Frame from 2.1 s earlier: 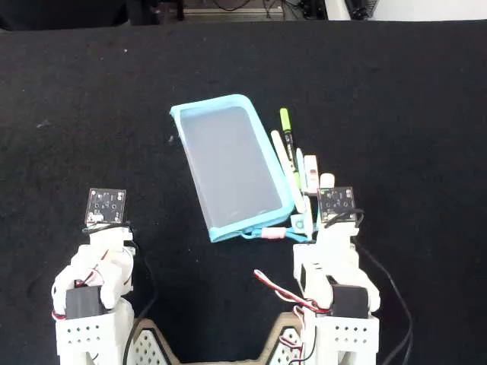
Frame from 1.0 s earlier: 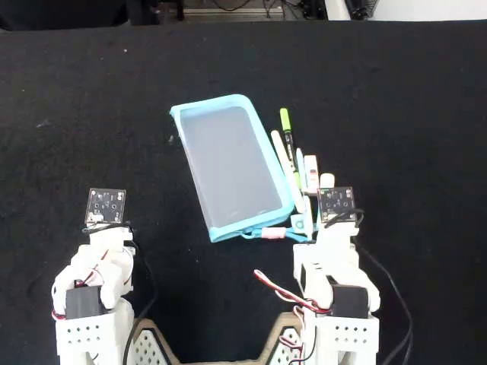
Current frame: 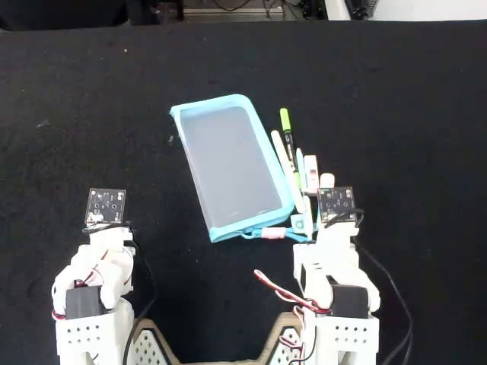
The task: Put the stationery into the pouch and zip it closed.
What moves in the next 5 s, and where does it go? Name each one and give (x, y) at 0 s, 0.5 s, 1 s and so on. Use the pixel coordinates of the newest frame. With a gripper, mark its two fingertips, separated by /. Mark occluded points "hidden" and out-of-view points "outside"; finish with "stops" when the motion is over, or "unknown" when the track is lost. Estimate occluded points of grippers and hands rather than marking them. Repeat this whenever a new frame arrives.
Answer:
left gripper: (116, 245)/(122, 246) (116, 245)/(122, 246) (108, 220)/(114, 221) (95, 175)/(101, 174) (103, 190)/(109, 189) (110, 205)/(117, 205) (113, 208)/(120, 207) (113, 209)/(120, 208) (114, 211)/(121, 209) (114, 211)/(121, 209) (116, 219)/(123, 218)

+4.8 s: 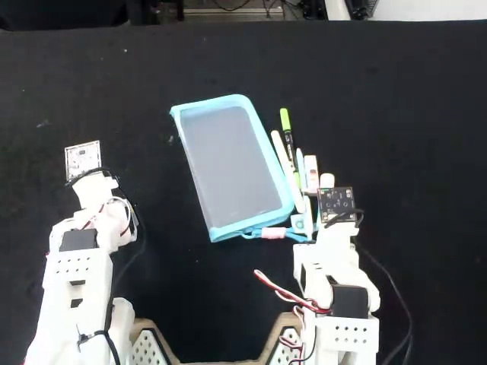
right gripper: (317, 245)/(324, 245) (317, 245)/(324, 245) (317, 245)/(324, 245) (309, 246)/(316, 246) (298, 247)/(305, 245) (288, 239)/(300, 236) (280, 227)/(298, 221) (276, 217)/(304, 196) (268, 229)/(299, 203) (258, 241)/(285, 218) (258, 244)/(279, 222)

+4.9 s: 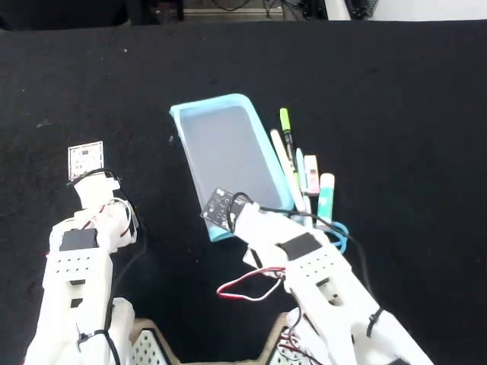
blue mesh zipper pouch: (231, 167) (234, 169) (237, 170) (237, 170) (238, 173) stops
white pen: (288, 170) (292, 168) (294, 167) (294, 167) (296, 166) (297, 165) (296, 165) (295, 167) stops
light blue pen: (304, 194) (307, 193) (309, 193) (309, 193) (312, 192) stops
green and white glue stick: (326, 202) (329, 202) (331, 202) (331, 202) (334, 202) stops
right gripper: (256, 244)/(278, 221) (267, 245)/(284, 226) (271, 247)/(286, 229) (262, 249)/(281, 228) (269, 247)/(284, 230) (277, 244)/(288, 231) (269, 247)/(282, 231) (259, 250)/(272, 234) (259, 251)/(269, 238) (257, 251)/(263, 243) (254, 249)/(259, 243)

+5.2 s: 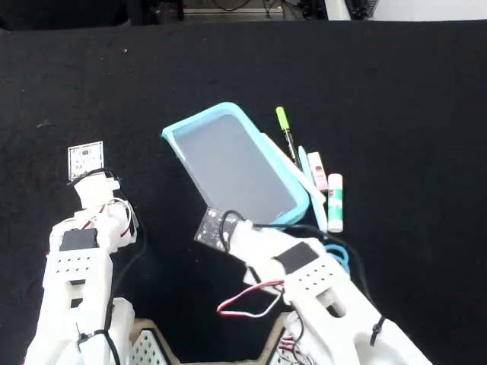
blue mesh zipper pouch: (235, 175) (227, 147) (214, 142) (212, 136) (213, 138) (213, 138) (213, 138) (213, 138) (211, 136) (199, 135) (195, 144)
white pen: (293, 168) (285, 172) (284, 173) (284, 173) (284, 173) (284, 173) (284, 173) (284, 173) (284, 173) (284, 173) hidden
left gripper: (117, 220)/(124, 218) (115, 217)/(124, 216) (102, 198)/(137, 194) (119, 192)/(161, 195) (123, 197)/(164, 202) (139, 187)/(176, 194) (146, 179)/(180, 189) (155, 180)/(186, 193) (148, 176)/(181, 185) (148, 178)/(154, 179) (126, 173)/(138, 174)
right gripper: (255, 248)/(259, 242) (233, 199)/(237, 193) (200, 193)/(205, 188) (196, 187)/(201, 182) (197, 189)/(202, 183) (197, 189)/(202, 183) (197, 189)/(202, 183) (198, 189)/(202, 184) (198, 189)/(202, 184) (198, 189)/(202, 184) (208, 178)/(213, 173)

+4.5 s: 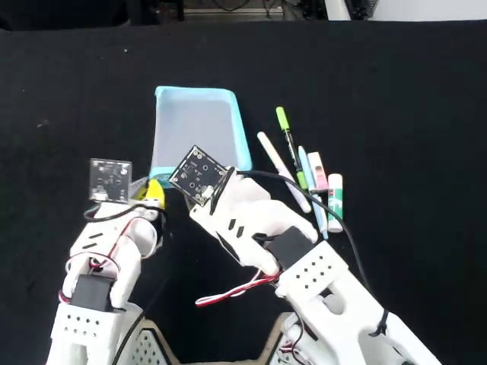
blue mesh zipper pouch: (199, 135) (195, 144) (191, 153) (186, 162) (185, 161) (184, 157) (182, 152) (181, 153) (179, 154) (174, 154) (164, 160)
left gripper: (148, 178)/(154, 179) (126, 173)/(138, 174) (104, 169)/(121, 168) (82, 164)/(104, 162) (86, 177)/(125, 179) (126, 190)/(169, 202) (135, 175)/(171, 184) (139, 175)/(172, 181) (140, 175)/(169, 179) (135, 179)/(155, 180) (118, 178)/(126, 180)
right gripper: (198, 189)/(202, 184) (208, 178)/(213, 173) (219, 168)/(223, 162) (229, 157)/(234, 151) (221, 156)/(226, 151) (219, 155)/(223, 149) (219, 157)/(224, 152) (220, 159)/(225, 153) stops

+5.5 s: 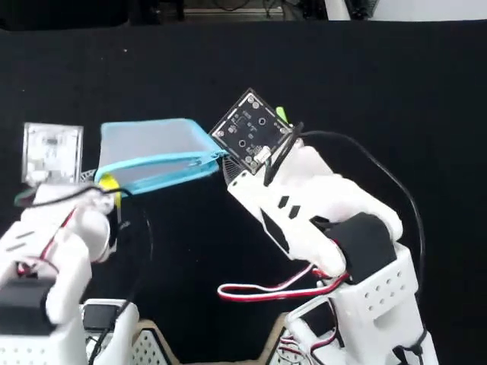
blue mesh zipper pouch: (154, 157) (152, 162) (150, 166) (149, 167) (147, 165) (150, 165) (154, 166) stops
green and white glue stick: hidden hidden hidden hidden hidden hidden (336, 203) (336, 203) (336, 203) (368, 193) hidden
left gripper: (97, 171)/(106, 174) (95, 172)/(103, 173) (93, 172)/(100, 172) (92, 171)/(100, 170) (90, 169)/(98, 168) (95, 171)/(103, 170) (102, 175)/(110, 174) stops
right gripper: (224, 157)/(228, 151) (221, 158)/(226, 152) (218, 159)/(223, 153) (221, 163)/(229, 154) (229, 165)/(252, 144) (269, 175)/(297, 160) (316, 186)/(348, 183) (327, 193)/(353, 194) (329, 198)/(346, 201) (361, 189)/(377, 194) (393, 196)/(407, 203)

